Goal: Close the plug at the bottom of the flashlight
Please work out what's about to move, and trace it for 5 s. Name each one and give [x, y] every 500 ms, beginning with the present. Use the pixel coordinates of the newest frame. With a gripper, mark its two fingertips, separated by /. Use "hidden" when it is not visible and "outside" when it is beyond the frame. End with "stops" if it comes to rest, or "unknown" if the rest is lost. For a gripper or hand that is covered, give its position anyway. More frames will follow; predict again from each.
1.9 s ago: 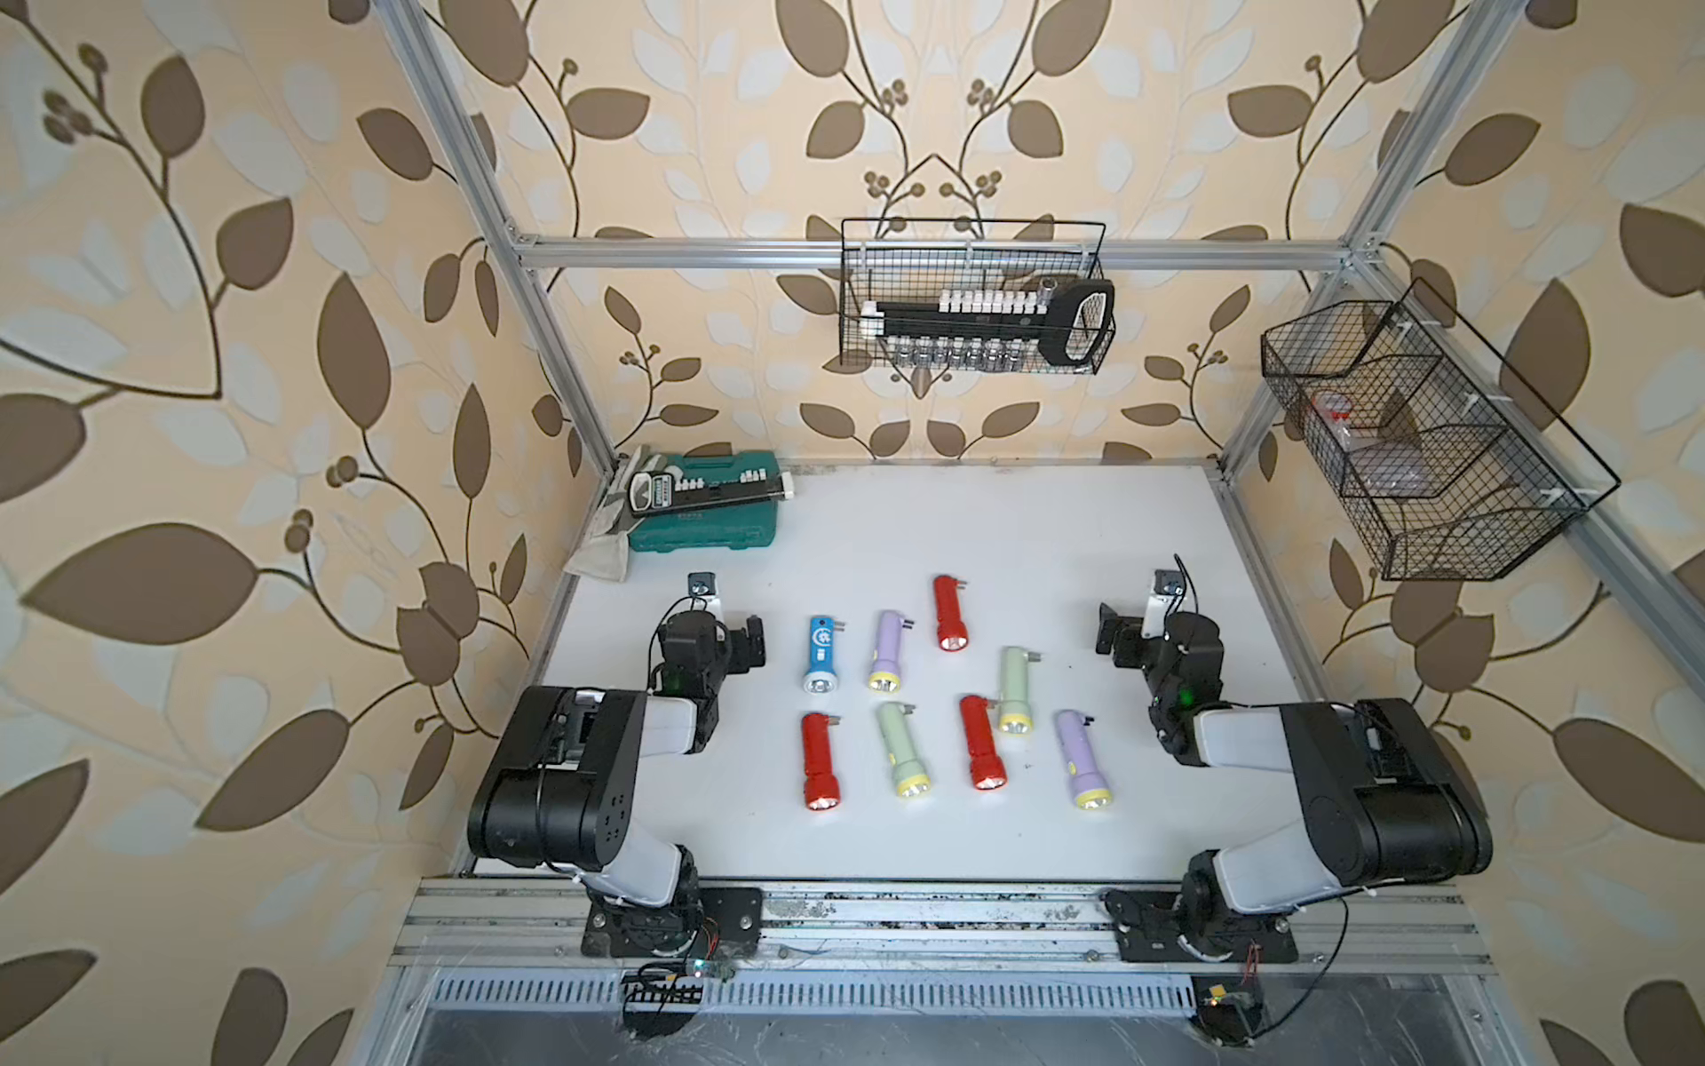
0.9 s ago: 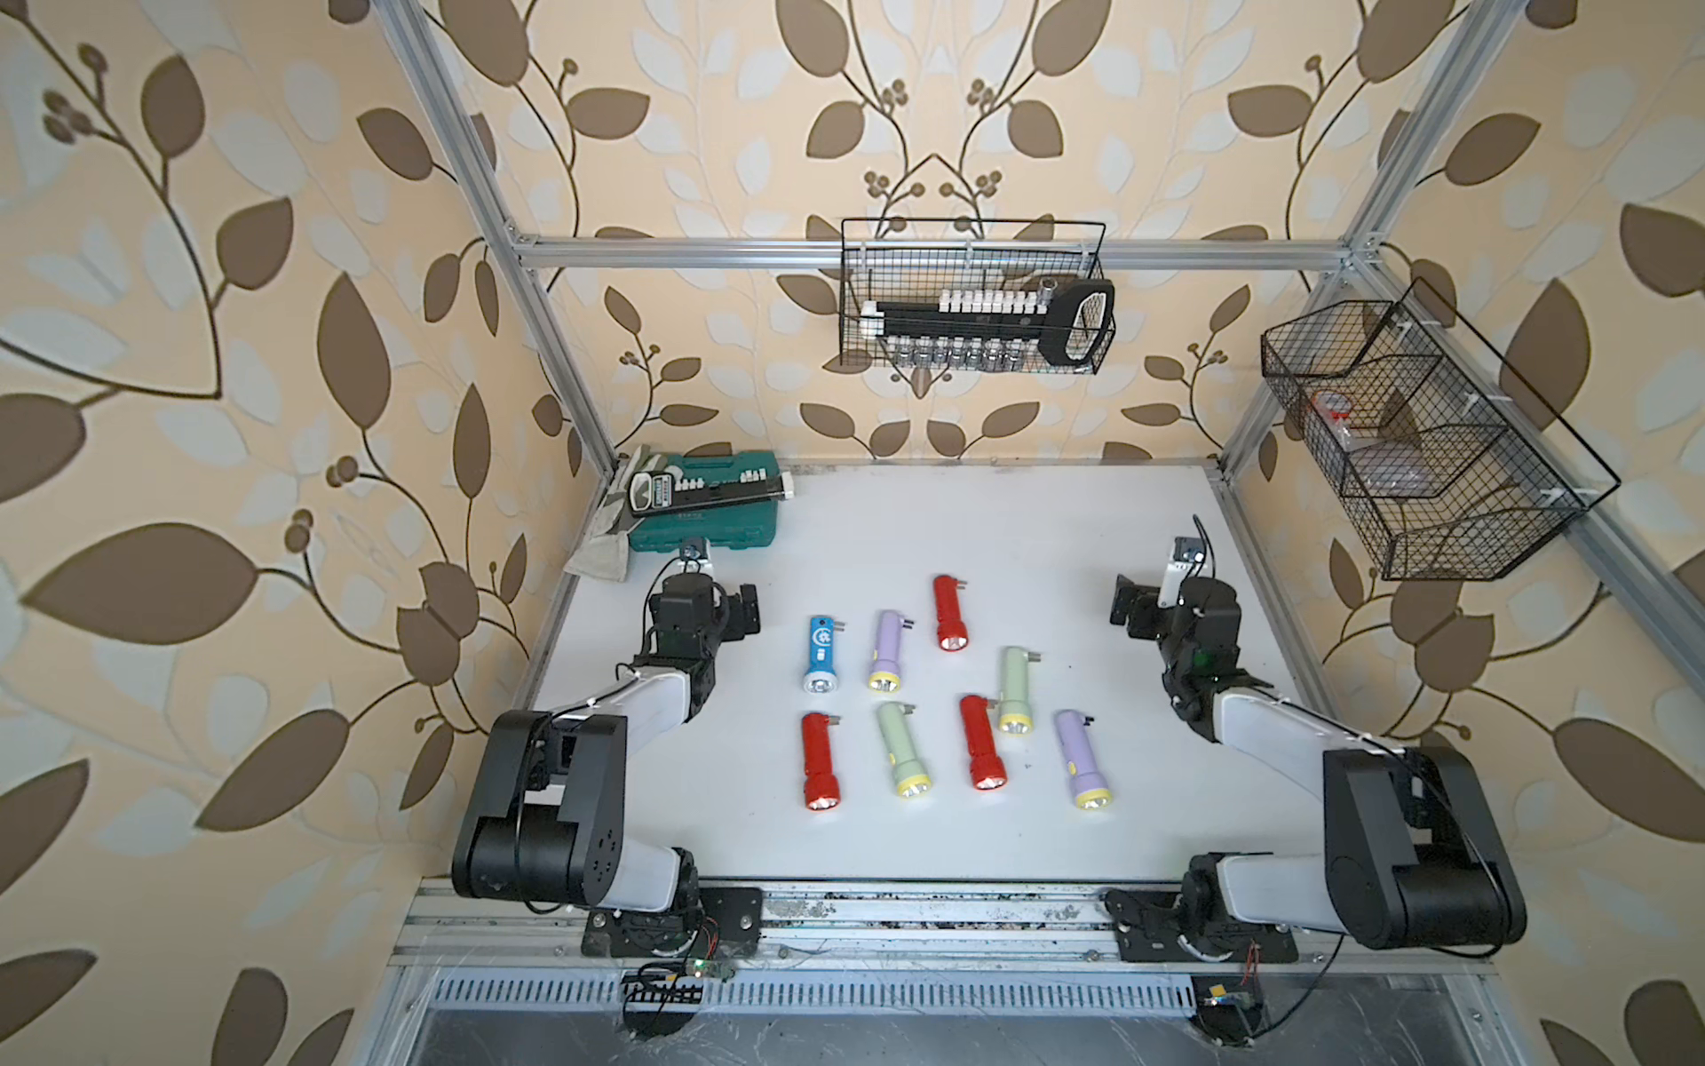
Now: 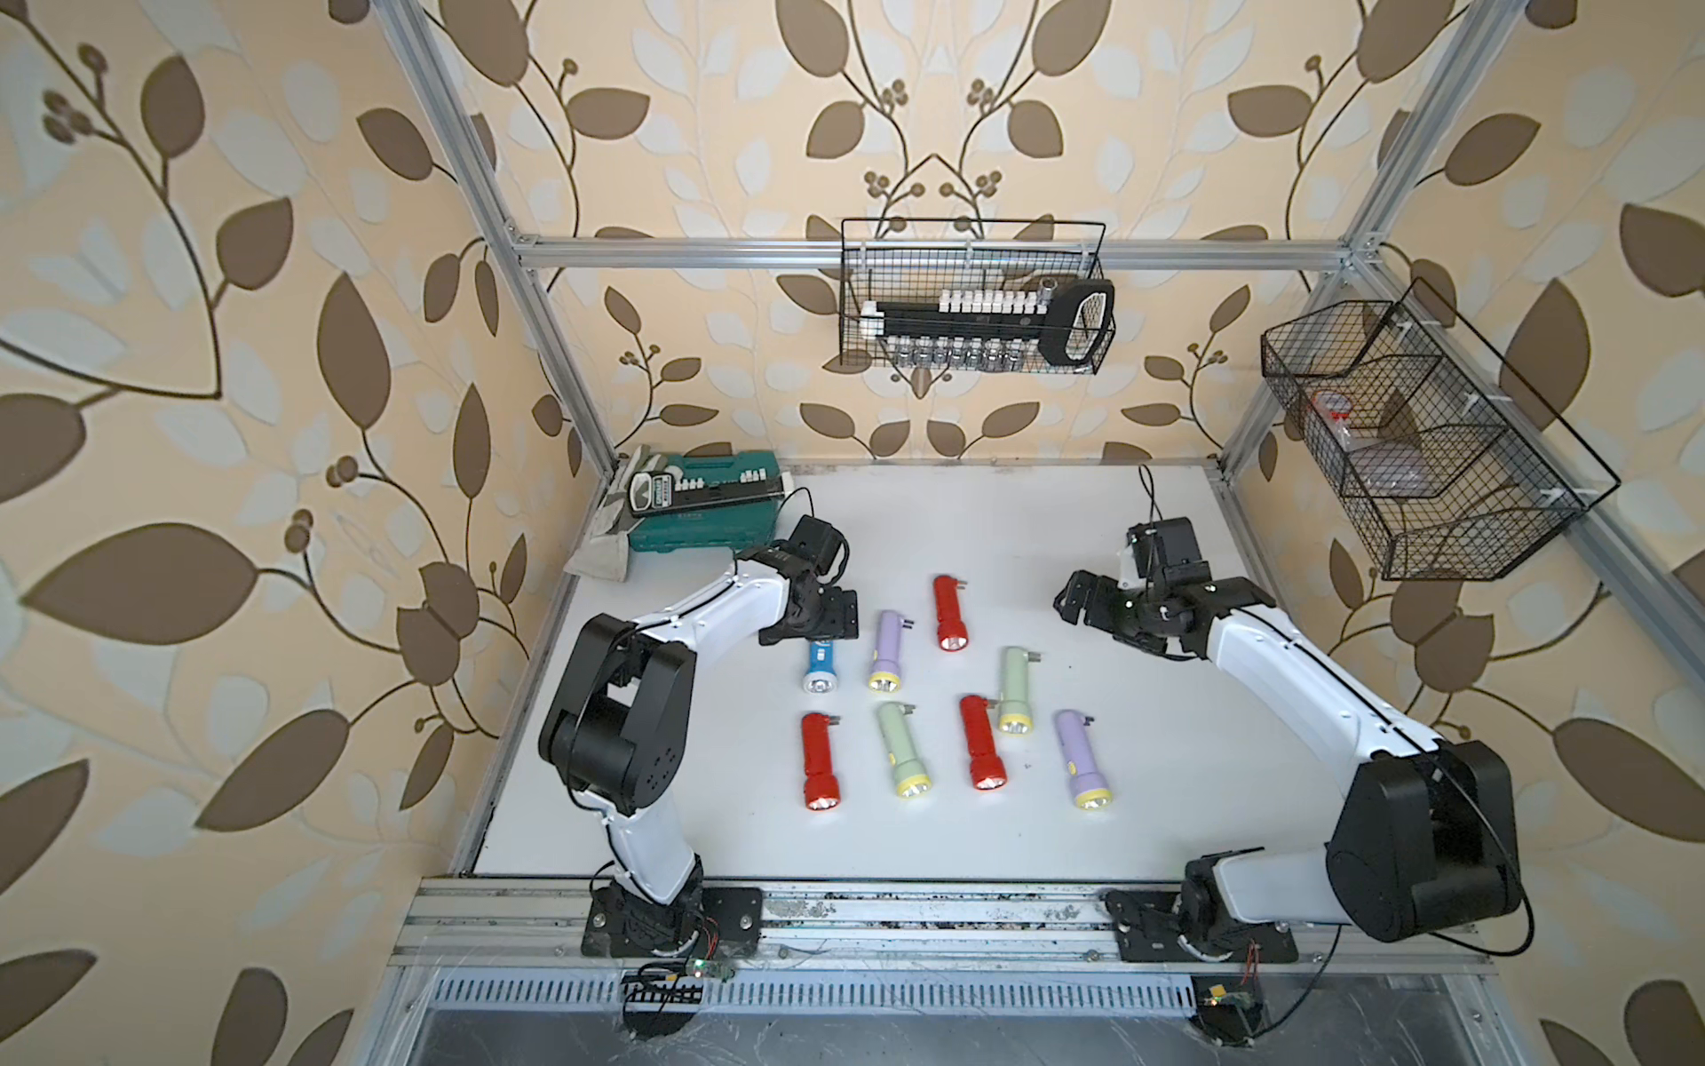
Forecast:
blue flashlight: [821, 653] [821, 648] [822, 642] [823, 637] [861, 568] [887, 581] [914, 637] [916, 664] [918, 690] [920, 704] [922, 706]
robot's left gripper: [787, 634]/[846, 629] [799, 649]/[839, 647] [809, 649]/[833, 648] [816, 630]/[837, 630] [861, 556]/[882, 558] [892, 564]/[908, 572] [922, 615]/[932, 632] [932, 669]/[938, 694] [936, 679]/[941, 705] stops
robot's right gripper: [1057, 604]/[1116, 628] [1038, 610]/[1098, 631] [1038, 611]/[1098, 632] [1032, 603]/[1090, 622] [1004, 551]/[1055, 560] [983, 539]/[1022, 529] [946, 616]/[960, 586] [931, 675]/[931, 638] [938, 680]/[933, 652] stops

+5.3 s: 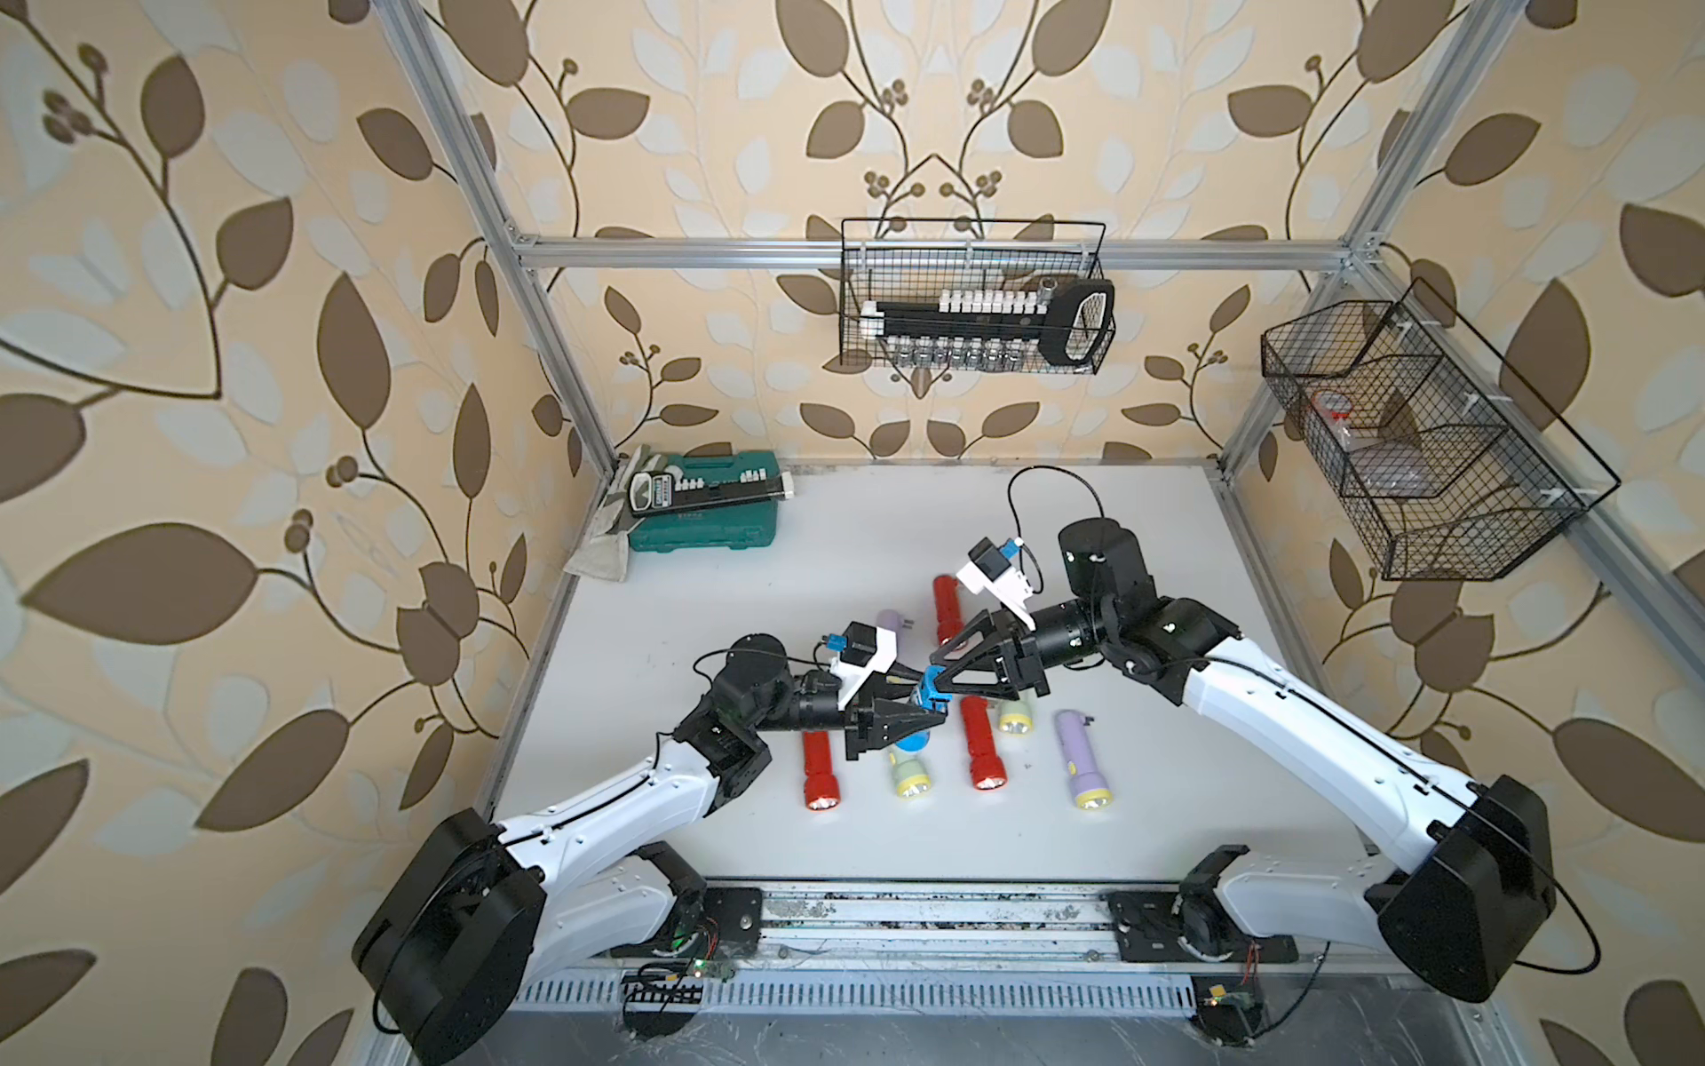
blue flashlight: [922, 706] [919, 701] [919, 703] [919, 703] [919, 702] [919, 701] [892, 670] [857, 632] [824, 601] stops
robot's left gripper: [940, 687]/[943, 713] [939, 682]/[942, 708] [939, 683]/[942, 709] [939, 686]/[942, 711] [938, 695]/[940, 721] [934, 687]/[938, 710] [915, 641]/[931, 653] [851, 618]/[874, 623] [804, 599]/[825, 597] [820, 599]/[840, 598] [809, 605]/[848, 604]
robot's right gripper: [937, 683]/[933, 664] [935, 685]/[931, 668] [942, 677]/[938, 656] [934, 681]/[930, 668] [931, 676]/[929, 671] [935, 662]/[934, 661] [963, 612]/[964, 611] [1048, 591]/[1050, 592] [1070, 589]/[1090, 602] [1059, 586]/[1102, 611] [1046, 592]/[1091, 614]

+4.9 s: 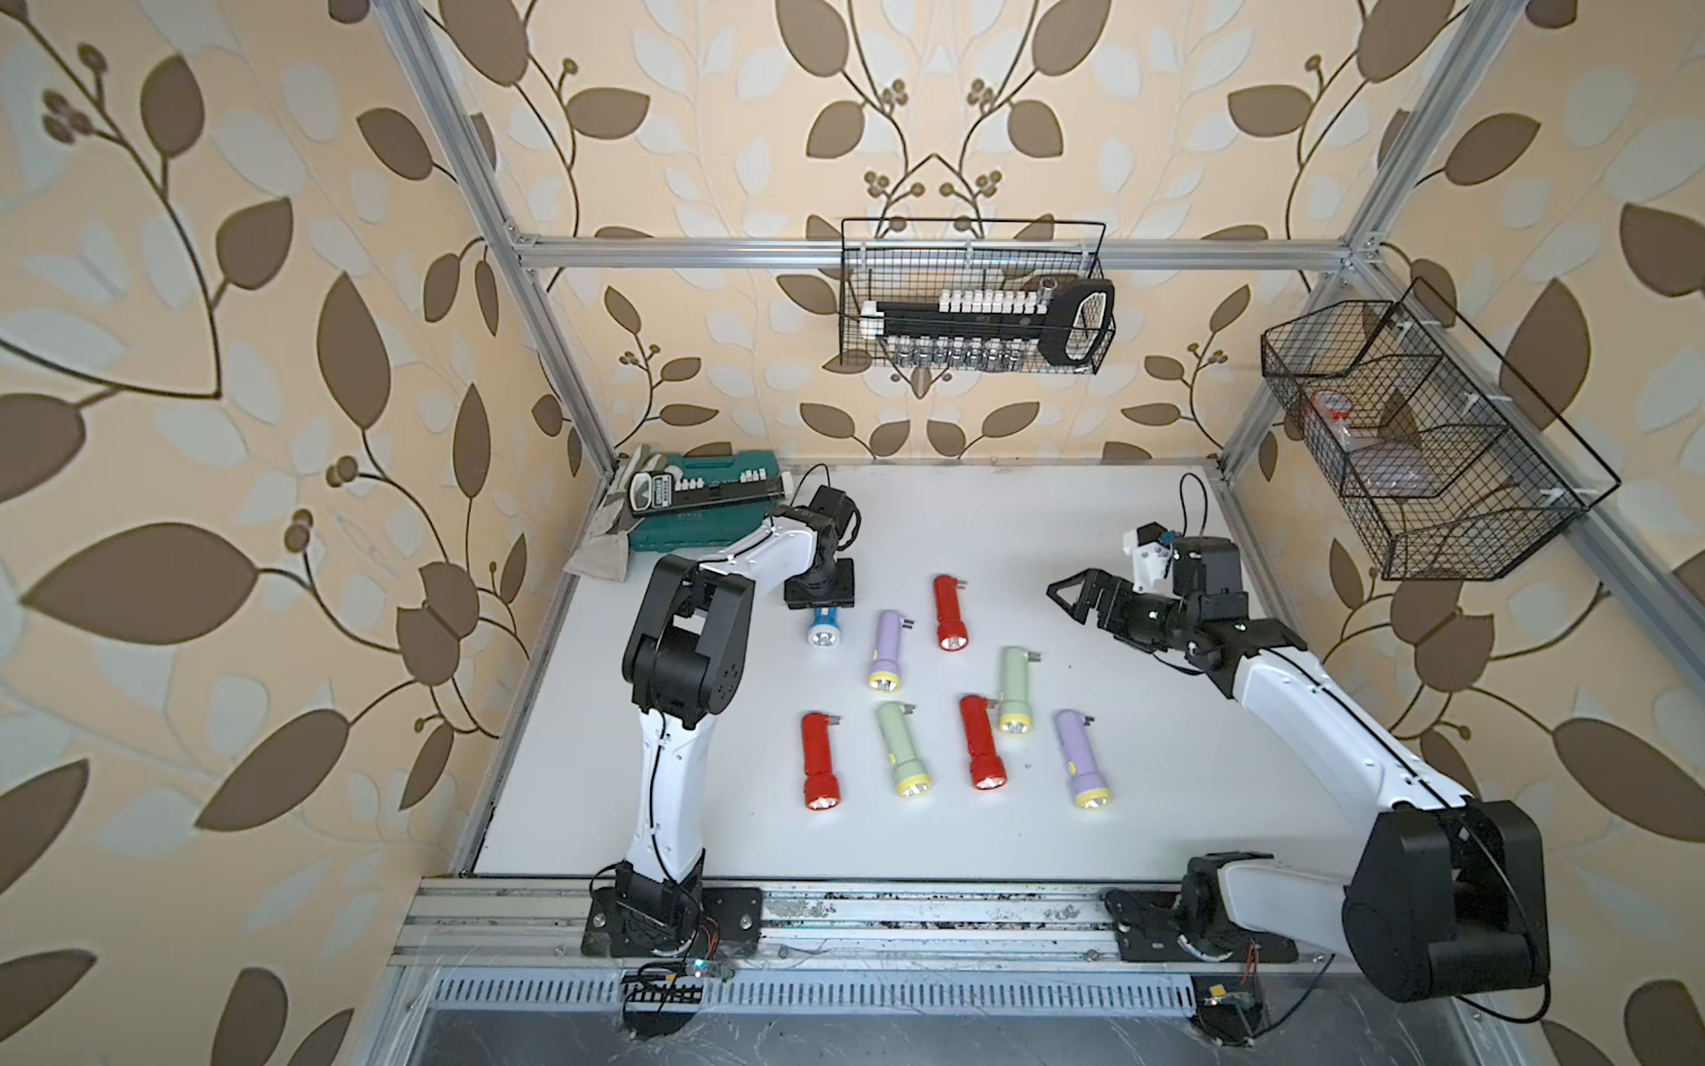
purple flashlight: [887, 648] [887, 648] [887, 648] [884, 648] [880, 648] [882, 645] [896, 606] [902, 628] [910, 653] [913, 665] [918, 679]
robot's left gripper: [812, 604]/[845, 603] [809, 590]/[853, 589] [875, 619]/[920, 625] [867, 643]/[908, 650] [871, 641]/[899, 647] [877, 637]/[899, 642] [900, 583]/[923, 587] [902, 610]/[923, 614] [915, 630]/[931, 641] [926, 641]/[937, 661] [931, 651]/[939, 678]
robot's right gripper: [1051, 591]/[1096, 614] [1031, 610]/[1080, 626] [1033, 609]/[1084, 622] [1031, 608]/[1081, 620] [1031, 609]/[1081, 620] [1031, 607]/[1082, 618] [1021, 581]/[1073, 590] [1010, 578]/[1063, 584] [974, 576]/[1015, 570] [929, 640]/[944, 614] [925, 653]/[933, 630]

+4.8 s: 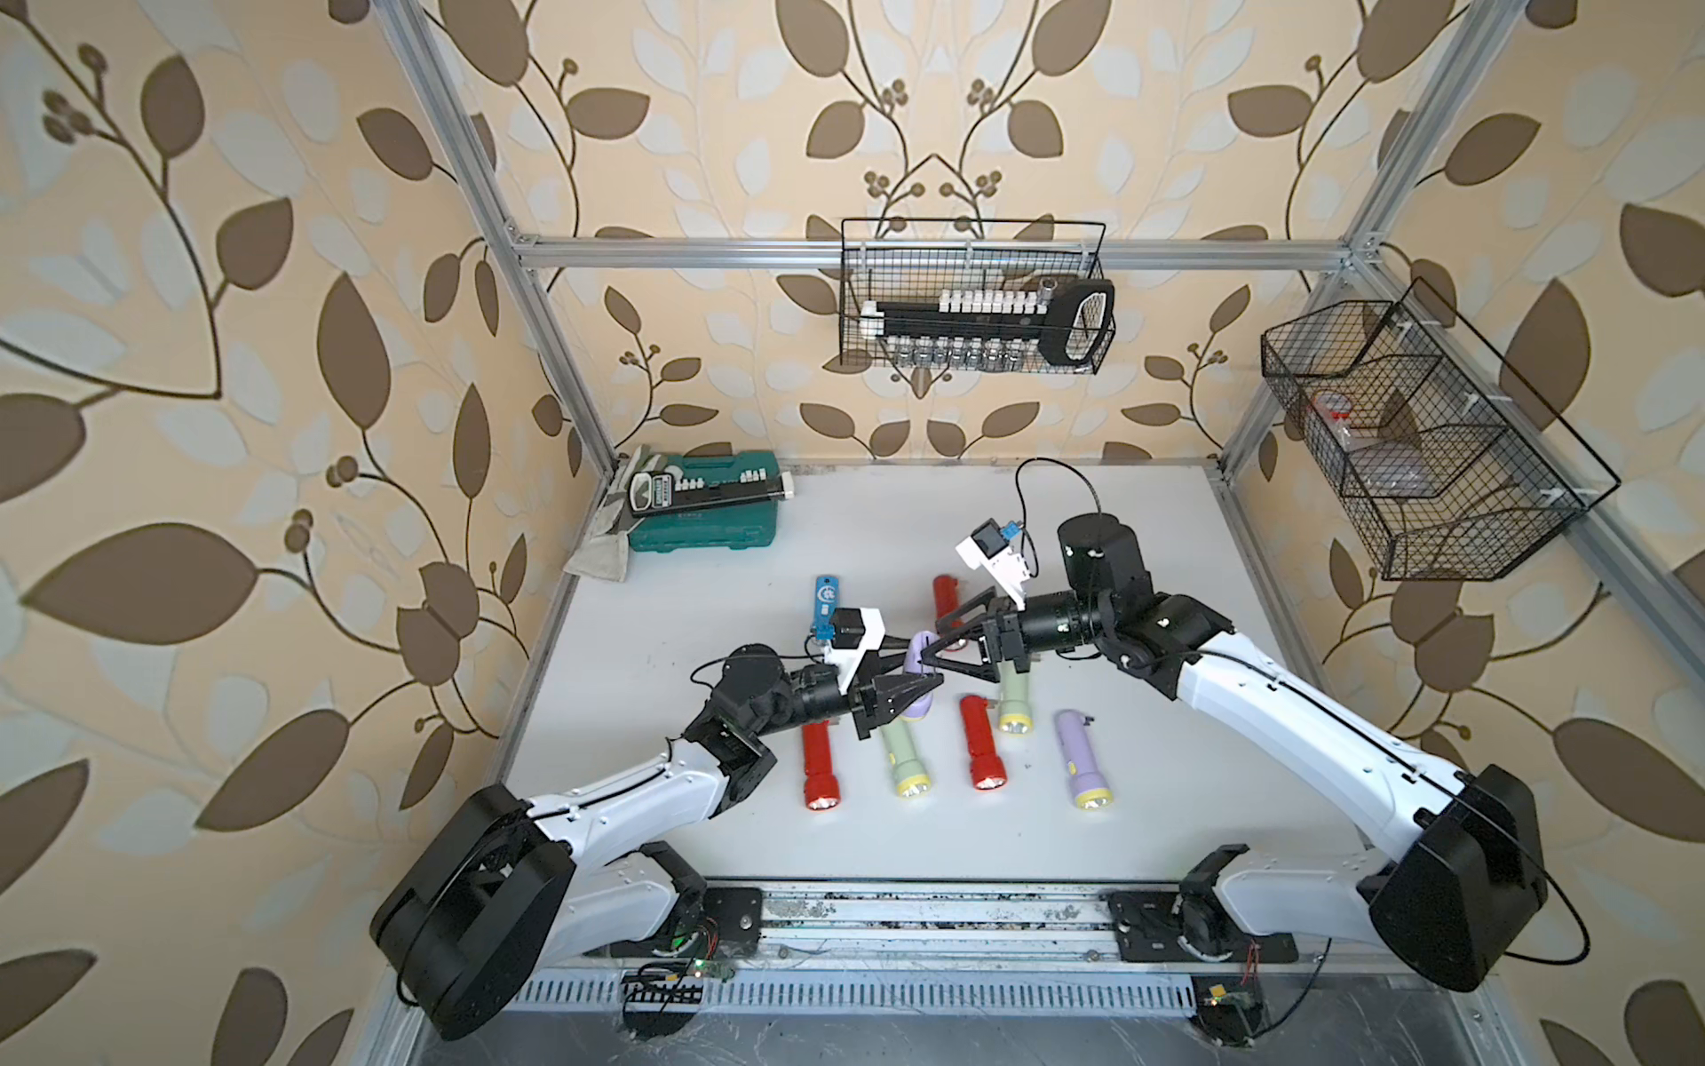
purple flashlight: [916, 674] [919, 685] [919, 685] [915, 691] [911, 696] [911, 698] [922, 664] [924, 643] [891, 625] [878, 616] [879, 613]
robot's left gripper: [930, 647]/[939, 673] [932, 655]/[941, 682] [932, 655]/[940, 682] [932, 656]/[940, 683] [925, 669]/[933, 695] [925, 671]/[934, 697] [933, 639]/[947, 658] [936, 622]/[955, 630] [888, 611]/[910, 614] [872, 598]/[894, 597] [860, 607]/[911, 604]
robot's right gripper: [925, 654]/[937, 630] [925, 652]/[931, 634] [925, 654]/[929, 638] [925, 655]/[928, 643] [922, 653]/[922, 649] [931, 651]/[931, 649] [970, 616]/[974, 613] [1012, 604]/[1067, 606] [1041, 593]/[1094, 608] stops

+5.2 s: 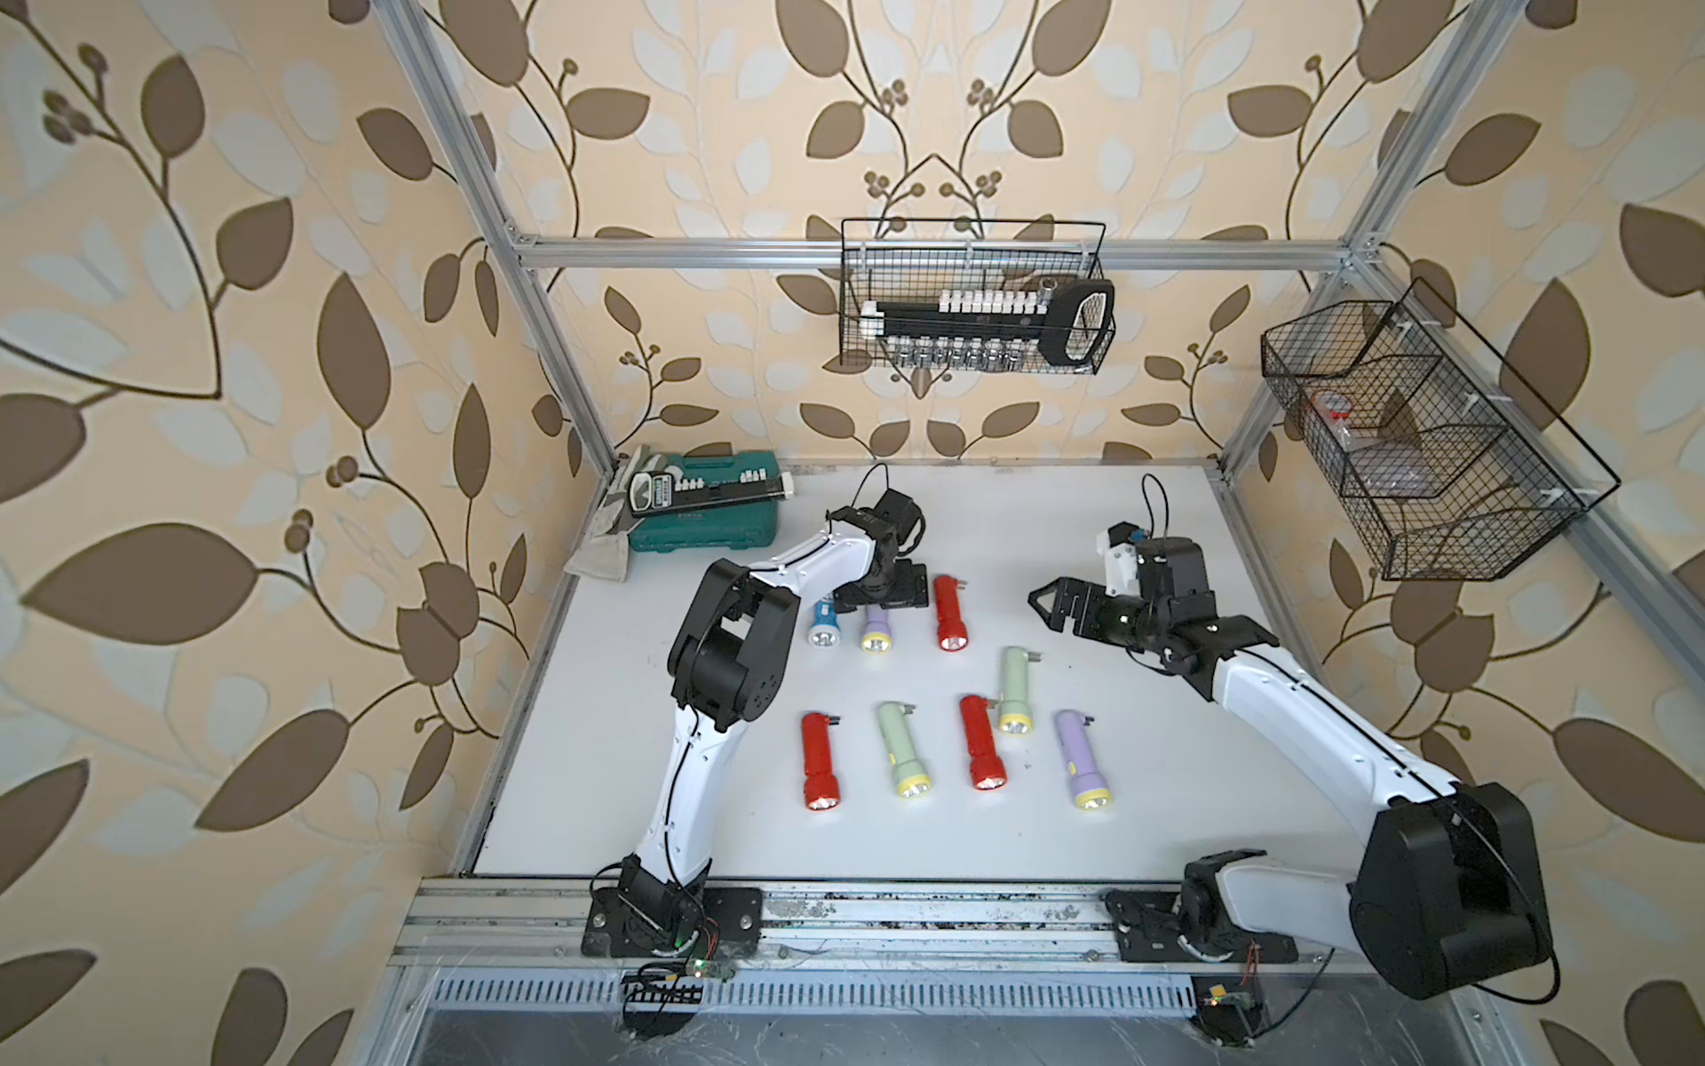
robot's left gripper: [859, 606]/[917, 602] [806, 510]/[874, 508] [786, 600]/[850, 596] [790, 588]/[854, 582] [786, 585]/[850, 576] [799, 590]/[861, 577] [840, 596]/[893, 572] [883, 606]/[913, 567] [918, 618]/[933, 579] stops
robot's right gripper: [1032, 599]/[1085, 612] [935, 604]/[991, 602] [929, 607]/[974, 606] [929, 597]/[963, 596] [941, 605]/[959, 604] [943, 598]/[962, 595] [947, 590]/[965, 582] [946, 626]/[962, 610] stops

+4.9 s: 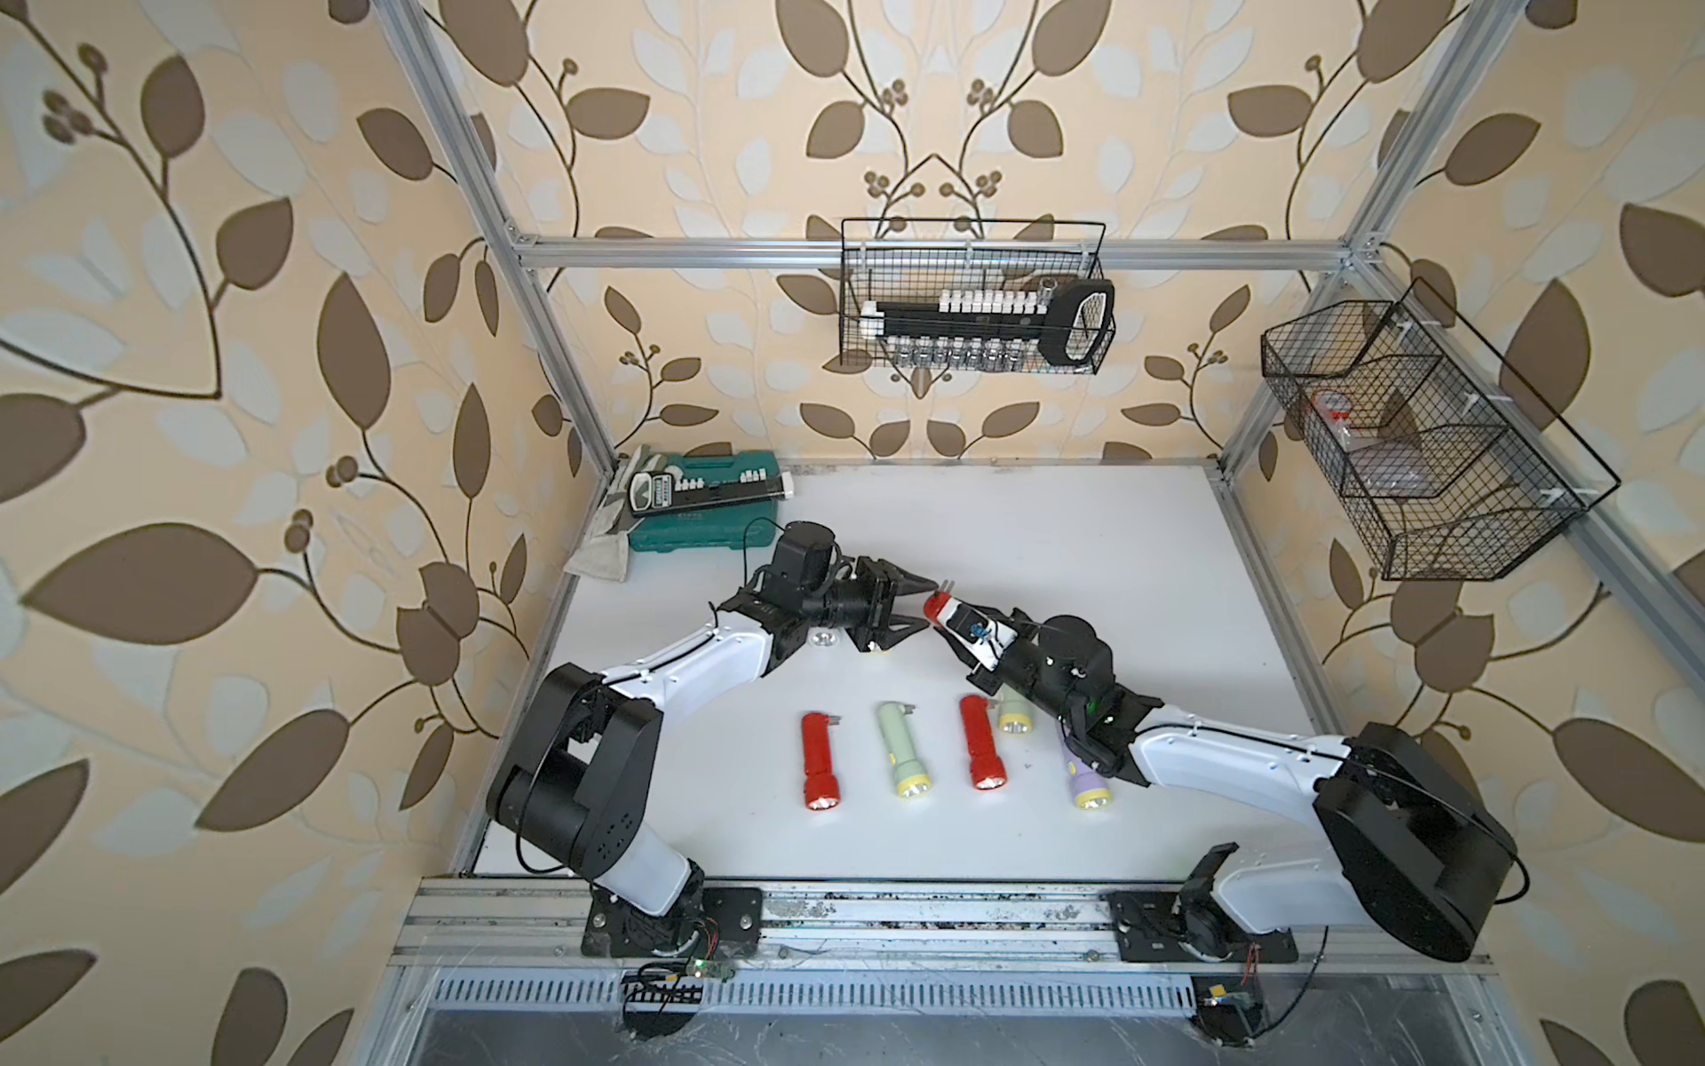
red flashlight: [962, 634] [964, 634] [964, 634] [967, 634] [971, 632] [978, 629] [964, 608] [950, 598] [941, 612] stops
robot's left gripper: [928, 621]/[937, 587] [931, 622]/[939, 584] [937, 624]/[945, 592] [941, 627]/[948, 591] [941, 619]/[946, 593] [942, 610]/[944, 601] [884, 596]/[896, 574] [782, 595]/[841, 572] [752, 597]/[817, 581] stops
robot's right gripper: [941, 624]/[954, 605] [942, 625]/[956, 606] [942, 625]/[956, 606] [945, 624]/[959, 605] [947, 625]/[961, 606] [955, 621]/[969, 603] [946, 614]/[962, 598] [934, 578]/[954, 572] [921, 608]/[940, 607] [930, 608]/[949, 611] [917, 603]/[956, 610]

